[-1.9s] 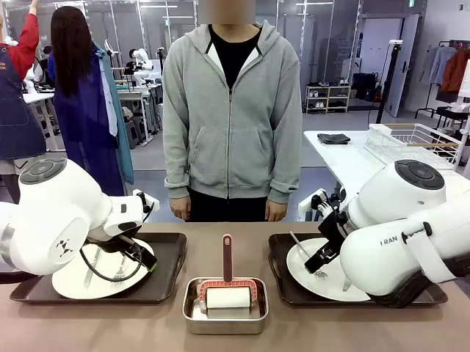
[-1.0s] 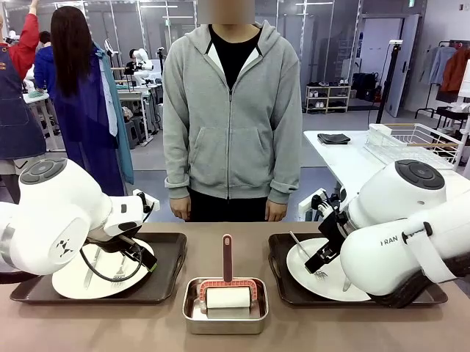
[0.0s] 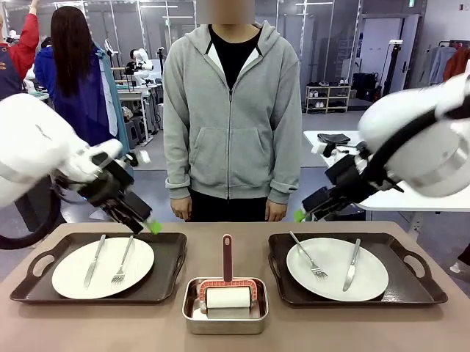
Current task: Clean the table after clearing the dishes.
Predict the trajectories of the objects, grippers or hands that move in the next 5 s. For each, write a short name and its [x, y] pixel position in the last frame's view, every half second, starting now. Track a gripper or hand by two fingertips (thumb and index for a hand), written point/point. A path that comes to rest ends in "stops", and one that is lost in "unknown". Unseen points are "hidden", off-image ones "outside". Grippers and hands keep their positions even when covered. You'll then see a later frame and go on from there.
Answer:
dark brown tray: [102, 268] [102, 268] [102, 268] [102, 268] [102, 268] [102, 268] [102, 268] [103, 267] [106, 261] [156, 224] [250, 182]
white plate: [103, 268] [103, 268] [103, 268] [103, 268] [103, 268] [103, 268] [103, 268] [104, 267] [107, 261] [154, 223] [245, 181]
silver knife: [94, 262] [94, 262] [94, 262] [94, 262] [94, 262] [94, 262] [94, 262] [95, 261] [98, 257] [142, 221] [235, 183]
silver fork: [123, 261] [123, 261] [123, 261] [123, 261] [123, 261] [123, 261] [123, 261] [124, 260] [127, 255] [169, 218] [250, 178]
hand on the left: [189, 215]/[186, 219] [190, 215]/[186, 219] [191, 215]/[187, 220] [193, 215]/[189, 220] [199, 213]/[196, 218] [181, 211]/[178, 217] [113, 215]/[106, 222] [45, 237]/[35, 249] [43, 244]/[36, 255] [85, 219]/[90, 233] [209, 178]/[205, 194]
hand on the right: [267, 216]/[269, 221] [267, 216]/[269, 221] [267, 217]/[270, 222] [269, 218]/[272, 223] [278, 220]/[281, 226] [275, 221]/[278, 227] [237, 219]/[241, 227] [190, 237]/[194, 253] [179, 233]/[189, 252] [217, 196]/[217, 216] [267, 157]/[280, 169]
robot's left gripper: [157, 235]/[141, 233] [112, 203]/[112, 222] [15, 204]/[32, 229] outside outside outside stops
robot's right gripper: [316, 219]/[296, 220] [343, 219]/[330, 204] [414, 218]/[412, 192] outside outside stops

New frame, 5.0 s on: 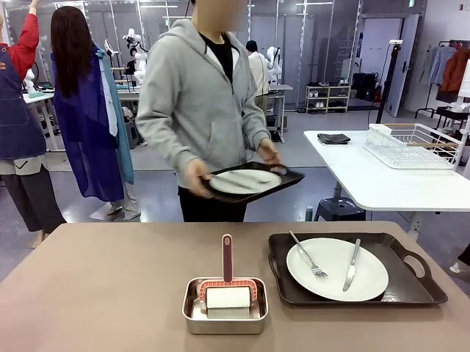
dark brown tray: [250, 182] [305, 161] [329, 157] [346, 155] [351, 155] stops
white plate: [245, 181] [306, 159] [327, 156] [342, 154] [348, 155] stops
silver knife: [235, 183] [304, 163] [327, 159] [341, 156] [345, 157] [345, 150] [345, 142] [345, 134] [346, 122] [347, 110] [346, 105]
silver fork: [250, 178] [303, 158] [326, 154] [342, 152] [346, 152] stops
dark gray cloth: [333, 139] [333, 139] [333, 139] [333, 139] hidden hidden hidden [340, 115] [342, 116] [344, 117] [343, 107]
hand on the left: [209, 178]/[205, 194] [305, 159]/[308, 175] [338, 161]/[336, 171] [358, 160]/[355, 167] [357, 156]/[360, 162] [356, 149]/[359, 154] [354, 142]/[357, 147] [353, 136]/[355, 139] [348, 125]/[349, 129] [342, 113]/[341, 119] [338, 107]/[338, 111]
hand on the right: [267, 157]/[280, 169] [287, 139]/[295, 144] outside outside outside outside outside [331, 106]/[336, 109] [336, 107]/[342, 110] [342, 108]/[348, 111] [337, 100]/[344, 104]
robot's left gripper: outside outside [90, 150]/[83, 162] [191, 165]/[179, 162] [223, 177]/[215, 166] [210, 179]/[206, 168] [198, 221]/[204, 205] [217, 238]/[219, 221] [228, 245]/[228, 232] [227, 254]/[227, 242] [228, 262]/[228, 260]

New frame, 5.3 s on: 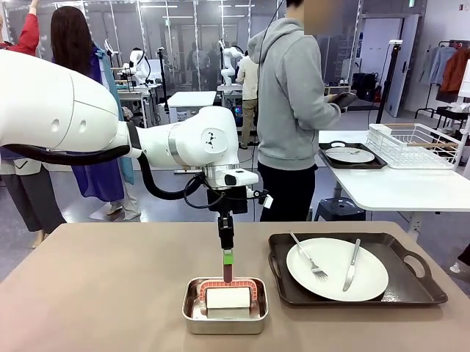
silver knife: [345, 101] [361, 103] [382, 118] [383, 132] stops
silver fork: [347, 153] [347, 153] [347, 153] [347, 153] [347, 150] [348, 144] [346, 122] [348, 116] [348, 108] [347, 111] [355, 108]
pink lint roller: [228, 282] [227, 276] [211, 234] [175, 208] [157, 224] [156, 222] [164, 246] [166, 261] [151, 263] [96, 264] [35, 266]
dark gray cloth: [342, 101] [334, 110] [328, 114] [328, 114] hidden hidden [347, 127] [350, 122] [352, 114] [347, 118] [341, 116]
hand on the left: [335, 103]/[336, 107] [359, 105]/[361, 110] [384, 114]/[387, 117] [367, 135]/[370, 139] [345, 150]/[348, 153] [353, 143]/[350, 148] [349, 120]/[351, 124] [343, 116]/[344, 119] [346, 110]/[347, 114] [342, 112]/[343, 116] [353, 109]/[355, 112]
robot's left gripper: [229, 264]/[229, 259] [228, 262]/[228, 260] [221, 211]/[217, 210] [152, 183]/[146, 185] [146, 205]/[141, 207] [148, 204]/[142, 206] [154, 231]/[149, 234] [156, 247]/[151, 250] [137, 251]/[133, 255] [77, 253]/[73, 257] [15, 253]/[10, 256]

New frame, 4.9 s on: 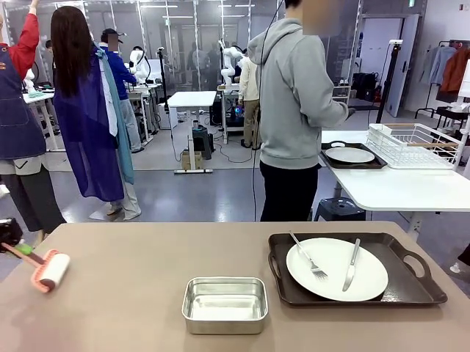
white plate: [350, 155] [350, 155] [350, 155] [349, 153] [346, 147] [343, 142] [344, 138] [348, 135] [356, 135] [370, 131] [394, 121]
silver fork: [348, 111] [373, 104] [382, 113] [384, 127] [386, 128] stops
pink lint roller: [41, 267] [21, 259] [22, 254] [42, 246] [92, 220] [142, 195] [177, 209] [203, 249] [219, 275] [222, 279] [225, 279]
dark gray cloth: [344, 114] [334, 119] [330, 120] [333, 123] [340, 125] [347, 127] [351, 126] [354, 124] [346, 122] [343, 124] [341, 129]
hand on the left: [345, 111]/[347, 114] [374, 103]/[377, 107] [377, 107]/[380, 111] [365, 119]/[367, 124] [355, 125]/[356, 132] [346, 131]/[345, 139] [343, 131]/[343, 140] [344, 128]/[347, 136] [349, 126]/[353, 135] [367, 122]/[370, 131] [397, 111]/[397, 120]
robot's left gripper: [26, 253]/[21, 256] [2, 238]/outside [5, 246]/outside [4, 243]/outside [15, 233]/[9, 234] [114, 163]/[111, 160] [197, 221]/[198, 216] [218, 257]/[219, 251] [218, 256]/[219, 250] [223, 265]/[224, 259] [226, 263]/[227, 258]

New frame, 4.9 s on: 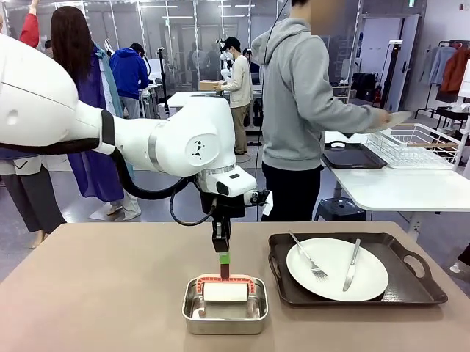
white plate: [386, 122] [427, 120] [423, 130] [427, 131] stops
dark gray cloth: [344, 129] [332, 130] [325, 132] hidden [333, 138] stops
hand on the left: [389, 114]/[389, 122] [430, 102]/[430, 112] [433, 114]/[438, 122] [400, 147]/[399, 154] [312, 177]/[317, 181] [307, 180]/[314, 182] [306, 180]/[314, 182] [288, 182]/[289, 186] [254, 189]/[250, 194] [205, 201]/[203, 207] [212, 208]/[211, 213]
hand on the right: outside outside outside outside [322, 132]/[320, 140] [322, 134]/[322, 142] outside outside [296, 176]/[299, 181] [285, 191]/[287, 197] [324, 203]/[328, 213]
robot's left gripper: [225, 263]/[226, 258] [223, 264]/[225, 255] [218, 246]/[222, 232] [216, 244]/[221, 228] [216, 244]/[222, 229] [216, 244]/[222, 229] [195, 200]/[197, 195] [83, 186]/[86, 193] outside outside outside

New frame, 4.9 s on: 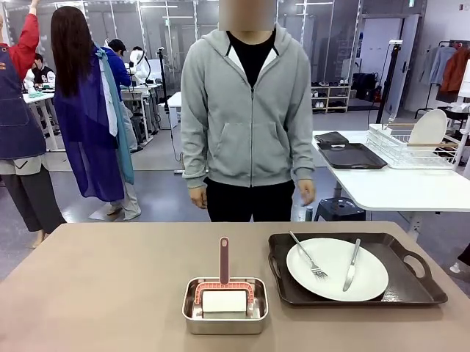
dark brown tray: [354, 269] [354, 269] [347, 264] [312, 231] [284, 195] [314, 170] [341, 153] [350, 153] stops
white plate: [337, 269] [337, 269] [332, 265] [301, 232] [276, 194] [308, 169] [338, 149] [349, 151] stops
silver knife: [352, 265] [352, 265] [347, 262] [315, 230] [288, 193] [312, 166] [337, 146] [348, 149] [351, 152] stops
silver fork: [309, 257] [309, 257] [305, 254] [277, 224] [258, 191] [294, 169] [333, 150] [344, 153] stops
hand on the left: [205, 203]/[203, 208] [240, 225]/[242, 234] [264, 234]/[260, 253] [246, 210]/[243, 229] [232, 179]/[232, 197] [282, 160]/[283, 177] [330, 144]/[333, 159] [352, 147]/[355, 157] [355, 150]/[355, 156] [351, 152]/[351, 156] [346, 156]/[350, 159]
hand on the right: [303, 198]/[305, 205] [408, 224]/[422, 243] [402, 231]/[404, 250] [358, 202]/[359, 219] [316, 168]/[319, 180] [320, 146]/[323, 154] outside [330, 121]/[337, 124] outside outside outside
robot's right gripper: outside outside outside outside outside [381, 174]/[365, 155] [284, 176]/[265, 175] [233, 197]/[218, 207] [225, 207]/[212, 219] [226, 205]/[213, 217] [227, 211]/[221, 224]

